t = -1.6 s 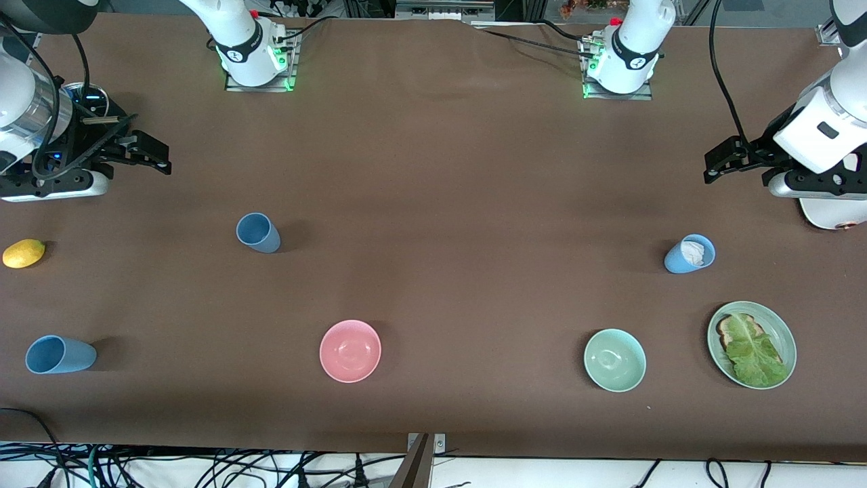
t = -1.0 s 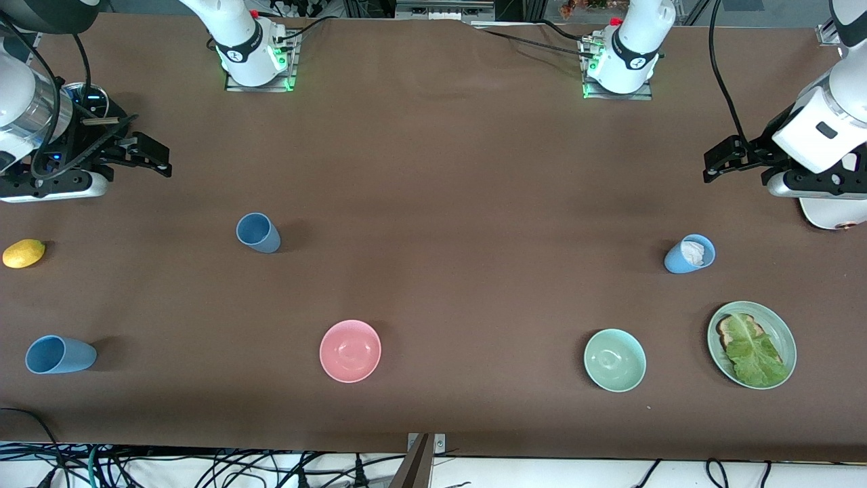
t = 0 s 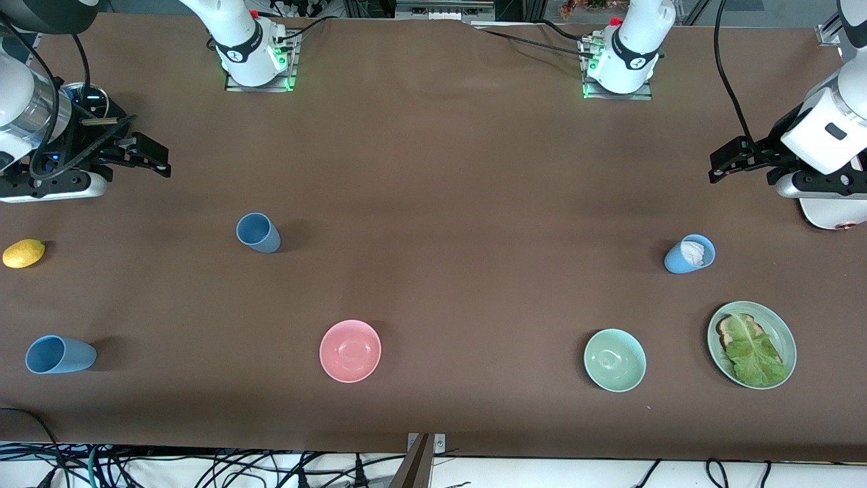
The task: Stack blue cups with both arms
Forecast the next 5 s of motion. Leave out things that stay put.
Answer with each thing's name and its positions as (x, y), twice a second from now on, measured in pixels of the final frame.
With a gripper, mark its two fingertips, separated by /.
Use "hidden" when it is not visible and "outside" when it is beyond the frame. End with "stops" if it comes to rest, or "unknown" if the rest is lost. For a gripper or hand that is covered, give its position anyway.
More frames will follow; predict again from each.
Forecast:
blue cup with white contents: (690, 255) (690, 255) (690, 255) (690, 255) (690, 255) (690, 255) (690, 255) (688, 254) (684, 251) (659, 251) (569, 241)
robot's left gripper: (712, 177)/(766, 179) (713, 177)/(767, 179) (713, 175)/(766, 177) (735, 179)/(788, 179) (739, 220)/(784, 222) (713, 247)/(753, 251) (697, 248)/(734, 252) (690, 251)/(713, 254) (698, 252)/(700, 253) (688, 254)/(690, 254) (592, 233)/(594, 233)
robot's right gripper: (113, 176)/(166, 173) (114, 176)/(167, 173) (115, 177)/(167, 173) (115, 177)/(168, 173) (115, 177)/(168, 173) (120, 180)/(171, 177) (128, 188)/(178, 185) (139, 205)/(188, 202) (148, 217)/(195, 214) (170, 228)/(214, 225) (192, 230)/(232, 227)

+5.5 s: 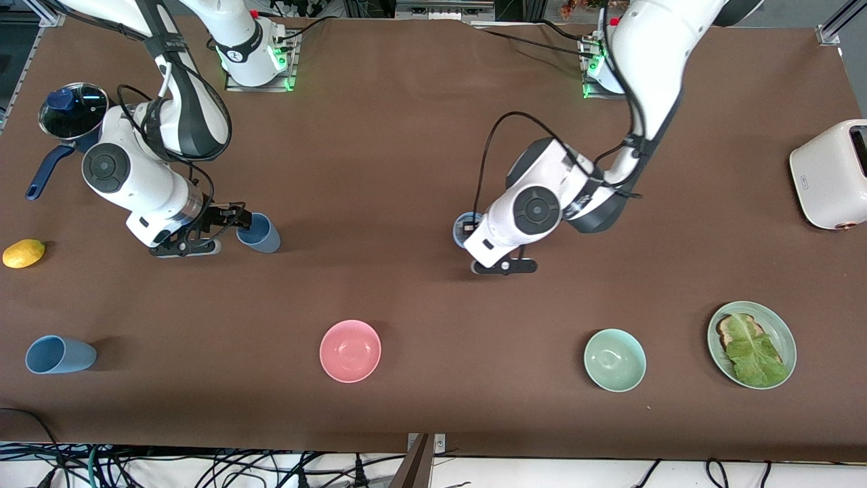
blue cup with white contents: (470, 230) (453, 229) (452, 224) hidden hidden (452, 224) stops
empty blue cup: (259, 233) (259, 233) (259, 233) (256, 240) (286, 232) (330, 220) (424, 196) (463, 203) (463, 209) (459, 213) (457, 216)
robot's left gripper: (485, 230)/(487, 230) (465, 231)/(467, 231) (460, 231)/(468, 231) (446, 216)/(480, 216) (470, 198)/(512, 197) (569, 202)/(617, 202) (667, 177)/(719, 182) (692, 175)/(744, 177) stops
robot's right gripper: (208, 228)/(245, 226) (219, 235)/(247, 234) (229, 236)/(241, 235) (235, 237)/(236, 237) (232, 240)/(233, 239) (303, 218)/(305, 218) (405, 186)/(407, 186) (444, 192)/(445, 192) (443, 198)/(445, 198) (439, 202)/(441, 202) (437, 203)/(441, 204)

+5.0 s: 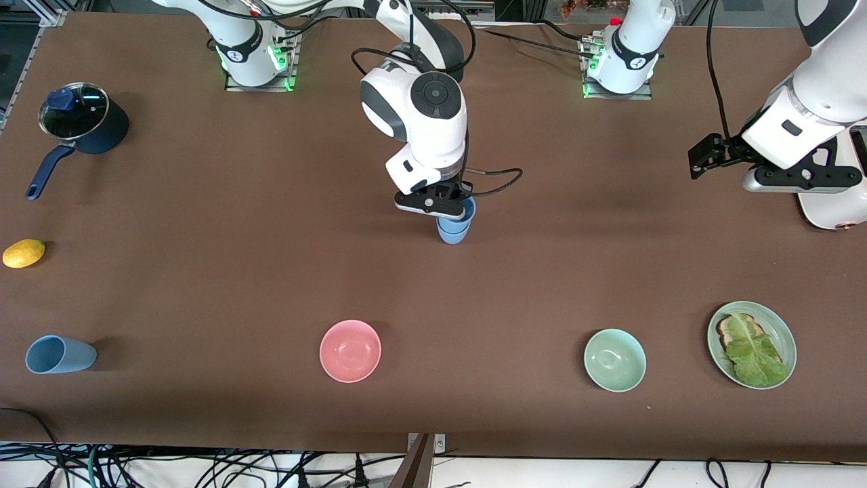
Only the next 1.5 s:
robot's right gripper: (438, 203)/(441, 203) (401, 207)/(434, 213) (261, 192)/(313, 194) (147, 163)/(202, 157)

